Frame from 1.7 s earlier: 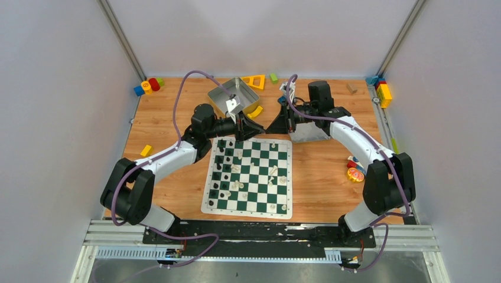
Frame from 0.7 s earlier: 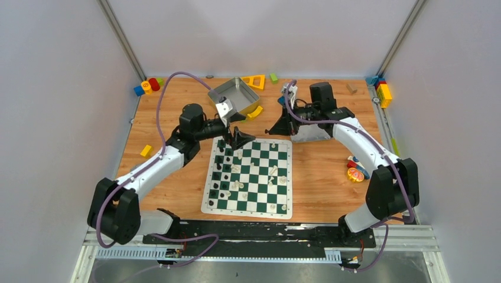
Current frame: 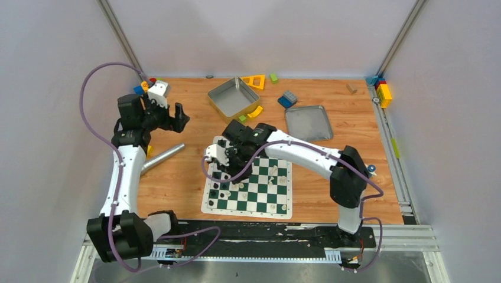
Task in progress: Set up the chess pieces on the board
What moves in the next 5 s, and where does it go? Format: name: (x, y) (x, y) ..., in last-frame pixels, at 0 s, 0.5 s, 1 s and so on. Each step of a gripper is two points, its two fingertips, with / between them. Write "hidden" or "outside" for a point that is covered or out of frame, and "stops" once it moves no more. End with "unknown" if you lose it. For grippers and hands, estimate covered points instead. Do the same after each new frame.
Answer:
robot's left gripper: (169, 110)/(189, 117) (144, 121)/(166, 127) (141, 121)/(164, 128) (140, 121)/(163, 128) (141, 123)/(164, 130) (141, 124)/(164, 131) (148, 126)/(169, 134) (169, 126)/(186, 137) (210, 135)/(221, 152) (231, 146)/(238, 164) (210, 138)/(221, 155)
robot's right gripper: (237, 181)/(237, 180) (228, 194)/(227, 192) (226, 197)/(226, 196) (225, 202)/(225, 201) (225, 202)/(225, 201) (225, 204)/(223, 199) (222, 202)/(221, 195) (244, 169)/(245, 162) (279, 146)/(283, 140) (279, 154)/(282, 149) (254, 164)/(256, 159)

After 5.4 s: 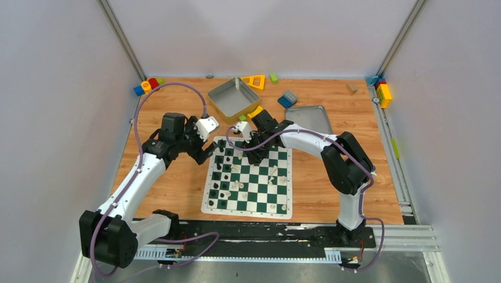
white chess pawn: (252, 163) (252, 163) hidden hidden hidden hidden hidden hidden hidden hidden (273, 154)
robot's left gripper: (199, 137)/(212, 153) (199, 137)/(212, 153) (198, 136)/(211, 153) (198, 136)/(211, 153) (198, 136)/(211, 153) (198, 137)/(211, 153) (193, 136)/(208, 152) (174, 134)/(193, 145) stops
robot's right gripper: (250, 163)/(252, 158) (250, 164)/(252, 161) (256, 162)/(257, 161) (274, 151)/(275, 150) (273, 152)/(274, 151) (271, 154)/(272, 153) (262, 152)/(266, 145) (241, 184)/(242, 174) (240, 188)/(241, 180) (241, 185)/(241, 184) (268, 153)/(269, 152)

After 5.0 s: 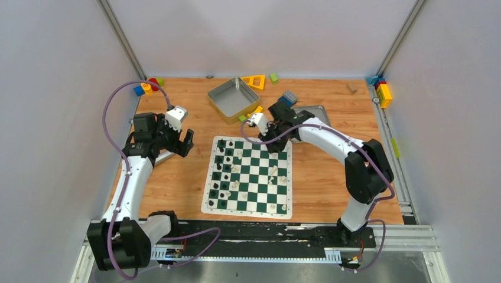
robot's right gripper: (269, 152)/(270, 151) (283, 153)/(283, 153) (281, 157)/(284, 153) (253, 153)/(258, 143) (240, 158)/(245, 149) (243, 181)/(245, 170) (244, 198)/(244, 186) (243, 197)/(244, 193) (253, 192)/(253, 191) (271, 199)/(271, 198) (270, 201)/(271, 194)

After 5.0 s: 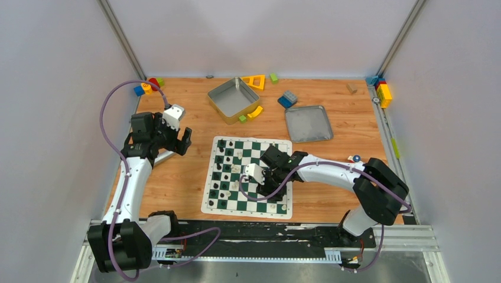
robot's right gripper: (270, 201)/(271, 193) (243, 176)/(245, 167) (237, 181)/(239, 172) (235, 182)/(236, 176) (235, 182)/(235, 178) (236, 180)/(237, 178) (265, 179)/(266, 177) (280, 187)/(281, 185) (280, 189)/(281, 186) (265, 175)/(268, 164) (237, 187)/(239, 175)

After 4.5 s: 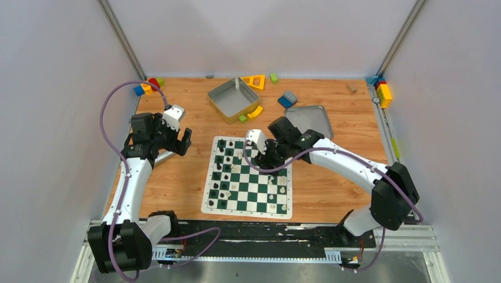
robot's right gripper: (263, 174)/(266, 163) (237, 188)/(239, 176) (233, 189)/(234, 179) (233, 185)/(233, 184) (251, 161)/(251, 159) (270, 159)/(271, 158) (271, 163)/(272, 162) (271, 167)/(274, 161) (273, 169)/(277, 162) (275, 170)/(277, 165) (275, 170)/(277, 168)

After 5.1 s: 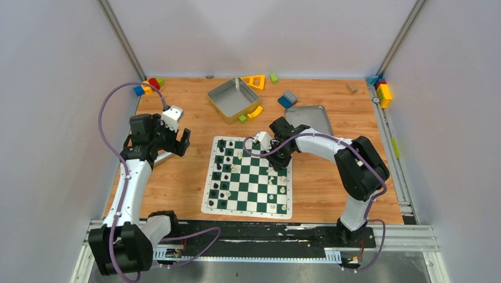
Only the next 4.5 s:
tall white chess piece: (274, 170) (272, 170) (259, 161) (260, 149) (261, 141) (262, 141) (263, 141) (266, 141) (268, 144) hidden
robot's left gripper: (169, 133)/(189, 143) (172, 133)/(191, 143) (210, 133)/(220, 150) (249, 133)/(253, 152) (257, 131)/(260, 146) (260, 133)/(262, 145) (260, 138)/(261, 144) (262, 141)/(262, 141) (268, 146)/(268, 146) (280, 164)/(280, 164)
robot's right gripper: (275, 170)/(276, 168) (275, 170)/(275, 169) (265, 162)/(265, 161) (262, 145)/(263, 144) (263, 144)/(264, 144) (264, 143)/(264, 143) (264, 143)/(265, 143) (265, 144)/(265, 143) (293, 138)/(299, 136) (318, 134)/(326, 133)

